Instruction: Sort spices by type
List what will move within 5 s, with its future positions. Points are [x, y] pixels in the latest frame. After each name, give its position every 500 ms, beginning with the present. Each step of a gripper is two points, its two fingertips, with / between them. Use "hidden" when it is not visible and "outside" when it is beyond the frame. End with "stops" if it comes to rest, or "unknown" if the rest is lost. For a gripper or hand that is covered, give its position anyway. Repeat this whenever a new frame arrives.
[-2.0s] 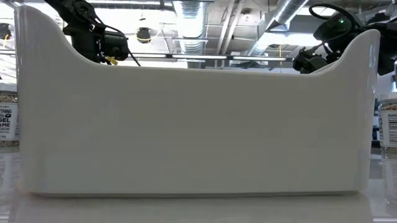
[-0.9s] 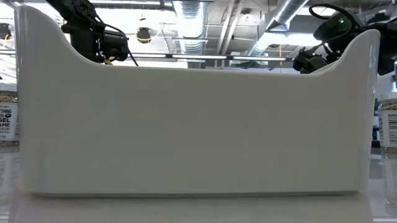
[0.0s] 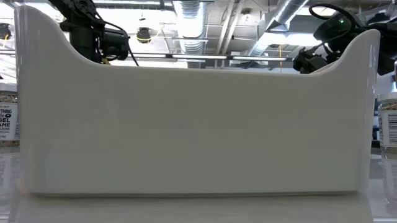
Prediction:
red spice container: hidden hidden hidden hidden hidden hidden hidden hidden hidden [162, 64] [176, 78]
left gripper: [91, 133]/[104, 131] [92, 115]/[106, 115] [104, 99]/[116, 101] [108, 117]/[120, 118] [107, 123]/[120, 124] [105, 123]/[117, 124] [107, 126]/[118, 127] [111, 131]/[121, 131] [121, 120]/[129, 121] [161, 57]/[161, 55] [181, 74]/[178, 72]

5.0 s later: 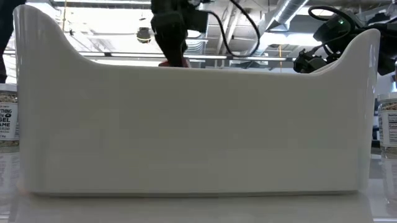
left gripper: [181, 74]/[178, 72] [182, 102]/[180, 101] [185, 121]/[184, 120] [187, 126]/[185, 124] [185, 122]/[184, 121] [179, 102]/[181, 105] [168, 66]/[172, 65] [135, 63]/[129, 62] [123, 76]/[107, 77] [123, 81]/[105, 84] [125, 80]/[107, 84]
right gripper: [295, 99]/[310, 104] [295, 99]/[310, 104] [295, 99]/[310, 104] [295, 99]/[310, 104] [295, 99]/[310, 104] [295, 99]/[310, 104] [295, 99]/[310, 104] [295, 99]/[310, 104] [277, 95]/[294, 102] [270, 75]/[285, 84] [304, 76]/[322, 81]

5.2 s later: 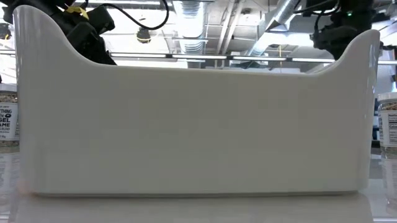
bagel seasoning jar with white lid: [391, 126] [392, 129] [395, 138] [393, 140] [393, 140] [393, 140] [393, 140] [389, 139] [383, 137] [306, 73] [298, 55]
right gripper: [325, 85]/[347, 87] [351, 89]/[380, 88] [362, 103]/[393, 101] [361, 103]/[393, 101] [365, 106]/[392, 103] [376, 115]/[393, 112] [386, 125]/[396, 123] [377, 132]/[395, 131] [370, 134]/[391, 135] [287, 74]/[306, 81] [281, 40]/[300, 59]

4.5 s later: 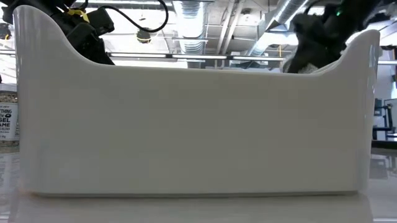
bagel seasoning jar with white lid: [306, 73] [298, 55] [277, 49] [253, 47] [233, 48] [232, 64] [235, 67] [235, 68] [236, 68] [237, 70] [234, 64]
left gripper: [123, 80]/[106, 84] [127, 76]/[111, 82] [131, 68]/[119, 76] [137, 60]/[129, 69] [143, 44]/[140, 56] [159, 9]/[160, 27] [196, 18]/[198, 31] [228, 22]/[225, 37] [228, 25]/[225, 39] [226, 27]/[221, 43] [227, 32]/[217, 52]
right gripper: [287, 74]/[306, 81] [281, 40]/[300, 59] [261, 34]/[280, 54] [239, 35]/[256, 53] [220, 40]/[237, 56] [218, 56]/[235, 68] [220, 60]/[237, 71] [221, 61]/[238, 71] [222, 62]/[238, 72] [222, 64]/[239, 74] [220, 57]/[236, 68]

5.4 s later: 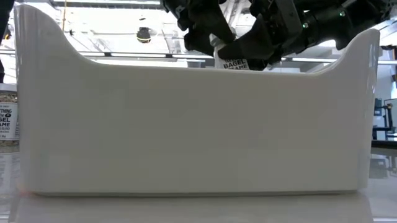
bagel seasoning jar with white lid: [233, 60] [233, 63] [232, 63] [228, 64] [215, 59] [198, 43] [185, 19] [170, 14] [152, 56] [148, 98] [148, 99]
left gripper: [233, 41]/[217, 56] [233, 43]/[218, 55] [233, 44]/[218, 55] [229, 47]/[213, 55] [217, 41]/[203, 47] [200, 22]/[185, 27] [182, 0]/[167, 0] outside [160, 24]/[138, 26] [156, 65]/[135, 57] [157, 64]/[136, 57]
right gripper: [218, 54]/[234, 66] [218, 57]/[234, 68] [218, 58]/[235, 68] [223, 64]/[241, 74] [247, 75]/[266, 83] [296, 79]/[313, 87] [326, 73]/[342, 82] [324, 60]/[340, 73] [324, 65]/[339, 76] stops

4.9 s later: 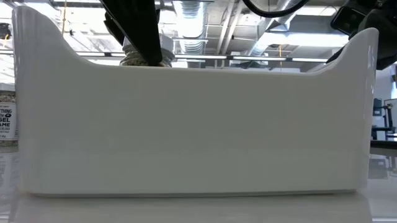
left gripper: [156, 64]/[136, 57] [158, 63]/[136, 57] [158, 63]/[136, 57] [158, 61]/[136, 57] [158, 58]/[136, 56] [158, 39]/[142, 46] [151, 20]/[147, 43] [138, 32]/[130, 43] [125, 44]/[114, 43] [104, 38]/[79, 29] [93, 54]/[68, 49]
right gripper: [323, 65]/[339, 76] [323, 65]/[339, 76] [323, 65]/[339, 76] [323, 65]/[339, 76] [323, 65]/[339, 76] [323, 65]/[339, 76] [324, 65]/[340, 76] [325, 66]/[341, 76] [327, 66]/[342, 77] [328, 65]/[343, 76] [309, 67]/[325, 78]

